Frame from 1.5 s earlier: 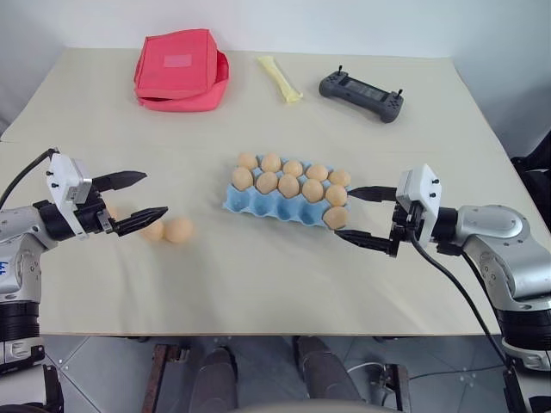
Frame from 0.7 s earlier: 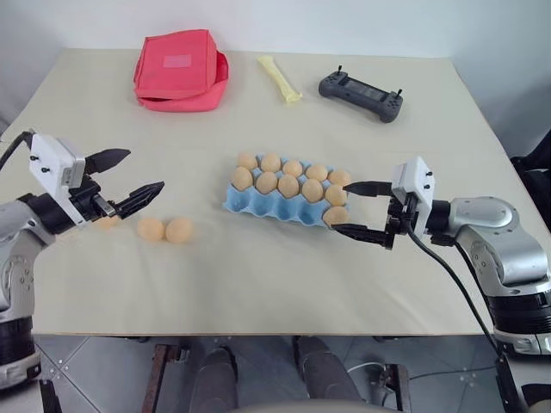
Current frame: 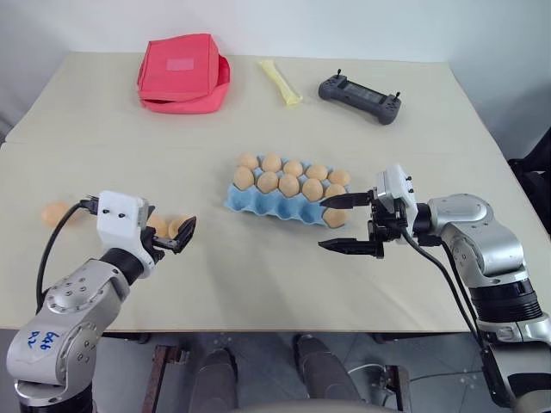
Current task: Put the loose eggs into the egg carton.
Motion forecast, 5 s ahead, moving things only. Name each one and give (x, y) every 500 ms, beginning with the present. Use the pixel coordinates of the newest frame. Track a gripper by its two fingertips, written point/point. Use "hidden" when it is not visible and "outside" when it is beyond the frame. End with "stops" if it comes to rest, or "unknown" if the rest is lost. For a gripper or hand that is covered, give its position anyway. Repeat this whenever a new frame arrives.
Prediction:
brown egg: (181, 229) (183, 229) (184, 229) (205, 222) (249, 208) (292, 194) (316, 192) (319, 209) (318, 213) (315, 213) (312, 213)
brown egg: (155, 227) (149, 229) (143, 230) (142, 230) (142, 230) (143, 230) (144, 230) (147, 228) (148, 228) hidden hidden
left gripper: (155, 206)/(195, 217) (160, 214)/(202, 223) (166, 221)/(208, 228) (191, 217)/(228, 225) (241, 200)/(269, 211) (291, 183)/(309, 197) (318, 180)/(333, 196) (319, 172)/(341, 199) (239, 186)/(267, 214) (175, 199)/(207, 218) (144, 211)/(179, 222)
right gripper: (319, 203)/(318, 244) (319, 205)/(318, 246) (318, 207)/(319, 249) (323, 207)/(322, 249) (333, 205)/(328, 247) (344, 203)/(335, 244) (348, 204)/(337, 245) (350, 201)/(339, 242) (343, 198)/(336, 241) (336, 196)/(332, 238) (332, 196)/(330, 238)

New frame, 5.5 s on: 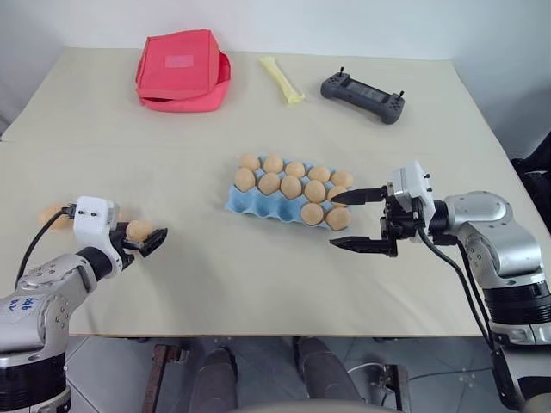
brown egg: (139, 231) (164, 205) (257, 180) (276, 194) (296, 208) (294, 208) (294, 208) (290, 208) (290, 208) (291, 208) (295, 209)
brown egg: (107, 215) (107, 213) (107, 213) (111, 212) (116, 210) hidden (112, 213) (109, 214) (109, 208) (114, 196) (238, 176)
brown egg: (54, 216) (58, 214) (58, 214) (62, 212) (65, 210) (62, 212) (64, 212) (59, 212) hidden (58, 213) (63, 212)
left gripper: (134, 223)/(167, 229) (169, 194)/(185, 200) (263, 167)/(277, 179) (280, 166)/(299, 184) (297, 164)/(320, 189) (176, 136)/(211, 157) (76, 217)/(120, 220) (66, 207)/(110, 207) (84, 196)/(122, 196) (107, 189)/(138, 192) (238, 164)/(258, 180)
right gripper: (331, 200)/(329, 242) (338, 200)/(335, 242) (343, 199)/(337, 241) (350, 202)/(340, 243) (356, 205)/(343, 245) (337, 197)/(333, 241) (320, 194)/(319, 236) (320, 195)/(320, 237) (324, 195)/(323, 237) (330, 194)/(327, 236) (338, 197)/(333, 239)

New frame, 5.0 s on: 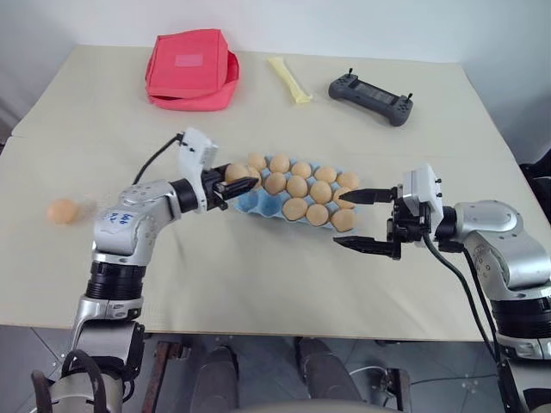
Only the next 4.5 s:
brown egg: (238, 176) (266, 188) (267, 199) (267, 203) (267, 203) (266, 204) (266, 204) (268, 203) stops
brown egg: (63, 212) (65, 210) hidden hidden (59, 213) (57, 214) (60, 209) (130, 189) (229, 182) (243, 183)
left gripper: (238, 164)/(258, 180) (268, 176)/(288, 194) (196, 176)/(223, 190) (101, 175)/(140, 182) (9, 243)/(58, 233) (29, 221)/(71, 215) (50, 202)/(85, 201) (125, 180)/(152, 186) (230, 170)/(250, 184) (244, 170)/(263, 187)
right gripper: (338, 197)/(333, 239) (356, 201)/(345, 243) (357, 197)/(347, 237) (353, 194)/(347, 233) (343, 192)/(339, 231) (346, 196)/(341, 235) (349, 199)/(344, 237) (355, 200)/(348, 240) (360, 200)/(351, 239) (363, 200)/(353, 239)

